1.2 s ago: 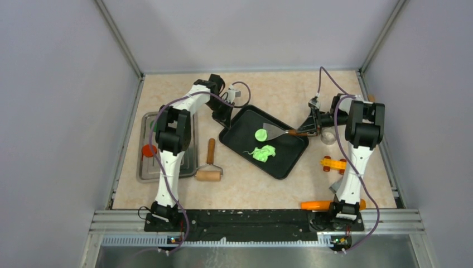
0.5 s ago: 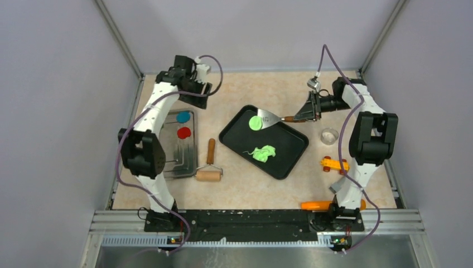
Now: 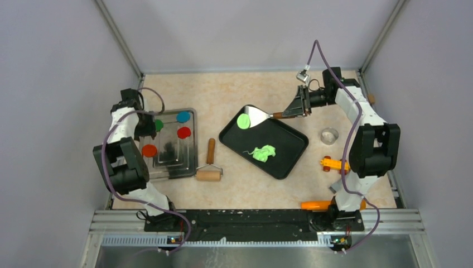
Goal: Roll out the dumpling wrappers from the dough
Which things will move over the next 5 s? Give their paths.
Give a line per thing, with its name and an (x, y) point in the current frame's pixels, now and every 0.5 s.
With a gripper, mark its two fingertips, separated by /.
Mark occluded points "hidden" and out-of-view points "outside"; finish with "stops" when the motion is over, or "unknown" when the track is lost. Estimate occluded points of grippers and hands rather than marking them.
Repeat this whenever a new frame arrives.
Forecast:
light green dough disc: (243, 121) (239, 132) (241, 134) (214, 134) (204, 137) (201, 138) (195, 154) (198, 154) stops
metal spatula with wooden handle: (271, 116) (265, 124) (266, 127) (238, 124) (226, 126) (222, 127) (213, 140) (211, 133) (215, 124) (270, 97) (302, 96)
silver metal tray: (168, 144) (168, 144) (168, 144) (168, 144) (169, 144) (178, 143) (186, 142) stops
wooden roller: (210, 163) (210, 163) (210, 163) (210, 163) (210, 163) (213, 165) (217, 168) stops
blue dough disc: (183, 117) (183, 117) (183, 117) (183, 117) (185, 117) (193, 116) (202, 115) (205, 115) stops
red dough disc: (184, 133) (184, 133) (184, 133) (184, 133) (185, 132) (194, 131) (201, 131) (204, 131) stops
dark green dough disc: (157, 126) (157, 126) (157, 126) (157, 126) (158, 125) (166, 123) (175, 122) (178, 121) stops
orange-red dough disc: (149, 150) (149, 150) (149, 150) (149, 150) (151, 150) (159, 149) (166, 147) (168, 146) stops
robot's left gripper: (142, 140)/(154, 138) (134, 145)/(147, 141) (141, 137)/(150, 133) (142, 141)/(152, 136) (138, 143)/(148, 139) (152, 139)/(159, 135) (159, 139)/(166, 134) (161, 139)/(168, 133) (161, 139)/(168, 133) (156, 133)/(165, 130) (170, 127)/(180, 129)
robot's right gripper: (282, 116)/(282, 117) (276, 124)/(277, 125) (276, 126)/(278, 126) (246, 123)/(248, 124) (236, 125)/(237, 125) (230, 125)/(232, 125) (221, 139)/(224, 139) (219, 130)/(221, 128) (211, 120)/(214, 117) (267, 90)/(271, 89) (311, 95)/(313, 97)

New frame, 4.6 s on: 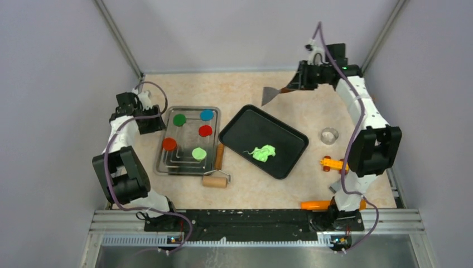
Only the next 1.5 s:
metal spatula with wooden handle: (281, 91) (305, 98) (304, 112) (301, 121)
robot's left gripper: (156, 130)/(166, 128) (173, 128)/(183, 130) (177, 128)/(186, 130) (174, 115)/(184, 117)
robot's right gripper: (286, 89)/(290, 89) (312, 94)/(315, 97) (310, 106)/(316, 113) (324, 108)/(341, 116)

